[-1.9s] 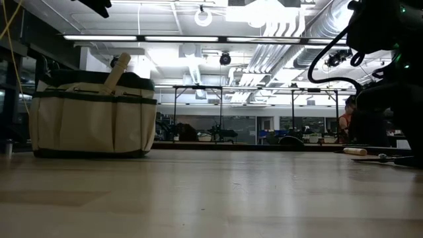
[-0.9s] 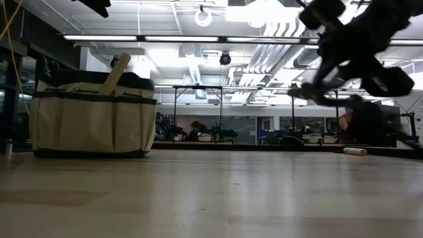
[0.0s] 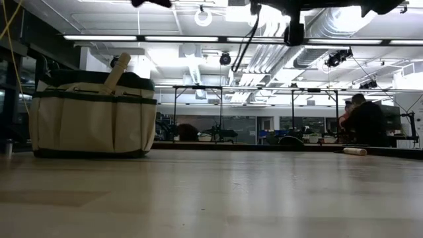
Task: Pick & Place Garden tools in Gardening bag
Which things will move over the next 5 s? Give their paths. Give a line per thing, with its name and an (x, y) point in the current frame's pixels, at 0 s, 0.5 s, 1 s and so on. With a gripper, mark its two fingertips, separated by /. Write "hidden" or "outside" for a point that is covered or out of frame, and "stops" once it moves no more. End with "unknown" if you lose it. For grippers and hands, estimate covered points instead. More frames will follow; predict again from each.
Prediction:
robot's left gripper: (171, 6)/outside outside outside (237, 11)/(236, 4) (238, 11)/(232, 18) (239, 9)/(228, 26) (250, 9)/(236, 30) (251, 12)/(235, 34) (251, 10)/(235, 32) (261, 14)/(245, 37) (270, 22)/(253, 45)

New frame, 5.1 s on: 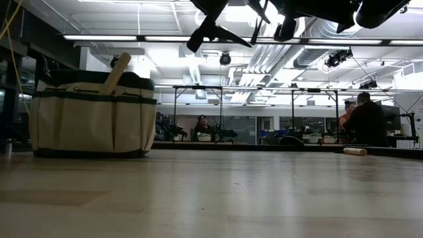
black pruning shears with wrist strap: hidden hidden hidden hidden hidden hidden hidden hidden (262, 1) (257, 3) (242, 7)
robot's left gripper: (269, 23)/(252, 45) (271, 20)/(255, 42) (268, 30)/(260, 40) (268, 31)/(264, 36) (265, 34)/(265, 34) (270, 20)/(270, 20) outside outside outside outside outside

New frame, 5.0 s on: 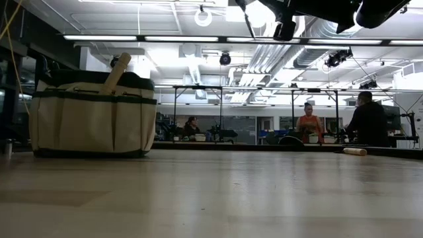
black pruning shears with wrist strap: (242, 7) (217, 6) (192, 5) (185, 22) (177, 38) (166, 53) (158, 57) (151, 59) (144, 61) (140, 52) (139, 46)
robot's left gripper: outside outside outside outside outside (187, 2)/(187, 2) (178, 10)/(178, 10) (170, 11)/(170, 11) (160, 7)/(160, 7) (151, 1)/(151, 1) outside
robot's right gripper: outside outside outside outside outside/(260, 3) outside/(259, 6) outside/(258, 7) outside/(257, 17) (259, 1)/(257, 22) (258, 4)/(257, 24) (258, 6)/(256, 26)

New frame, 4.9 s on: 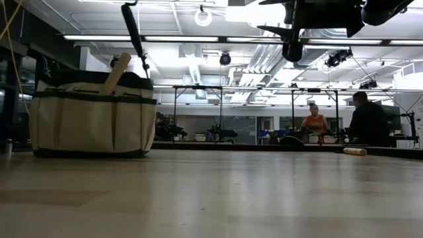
black pruning shears with wrist strap: (137, 44) (143, 52) (140, 52) (140, 54) (140, 52) (140, 50) (140, 49) (141, 49) (141, 49) (142, 48) (148, 43)
robot's right gripper: (258, 6)/(256, 26) (258, 9)/(257, 29) (254, 8)/(253, 29) (244, 16)/(244, 37) (242, 19)/(242, 40) (242, 20)/(242, 40) (230, 15)/(230, 35) (192, 28)/(194, 41) (184, 54)/(184, 54) (177, 54)/(177, 54) (179, 42)/(179, 42)

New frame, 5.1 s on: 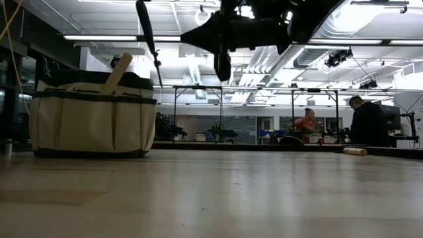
black pruning shears with wrist strap: (149, 42) (146, 43) (139, 50) (139, 50) (151, 39) (169, 33) (190, 32) (204, 27) (201, 26) (206, 26) (202, 28)
robot's right gripper: (182, 36)/(182, 36) outside (210, 0)/(210, 0) (211, 6)/(211, 6) (212, 10)/(212, 10) (211, 0)/(210, 7) outside/(206, 9) (199, 2)/(200, 16) (192, 3)/(194, 17) (186, 8)/(188, 22) (189, 4)/(190, 17)

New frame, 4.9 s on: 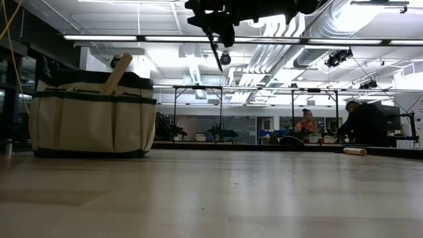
black pruning shears with wrist strap: (206, 26) (187, 34) (196, 30) (197, 29) (199, 29) (200, 29) (199, 34) (198, 39) (174, 39) (159, 40) (155, 43)
robot's right gripper: (186, 5)/(189, 18) outside outside outside outside outside outside outside outside outside outside

